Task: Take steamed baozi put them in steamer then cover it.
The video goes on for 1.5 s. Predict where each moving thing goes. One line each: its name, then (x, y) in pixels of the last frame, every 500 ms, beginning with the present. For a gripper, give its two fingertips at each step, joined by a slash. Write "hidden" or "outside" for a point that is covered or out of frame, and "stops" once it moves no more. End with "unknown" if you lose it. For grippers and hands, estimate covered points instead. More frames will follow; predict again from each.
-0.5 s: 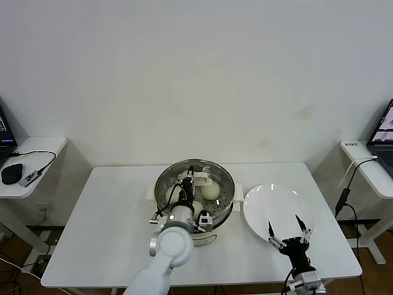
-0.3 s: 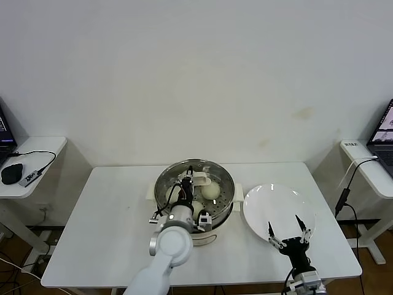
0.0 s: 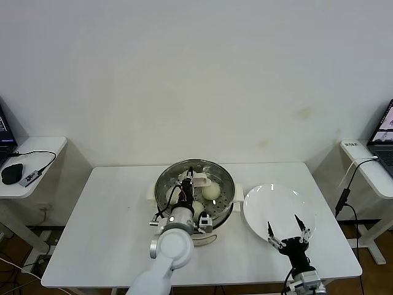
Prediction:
robot's left gripper: (193, 167)/(193, 169) (194, 167)/(196, 179) (174, 180)/(185, 199) (119, 208)/(150, 216)
robot's right gripper: (295, 215)/(270, 220) (294, 215)/(269, 221) (297, 216)/(271, 221) (296, 223)/(271, 229)

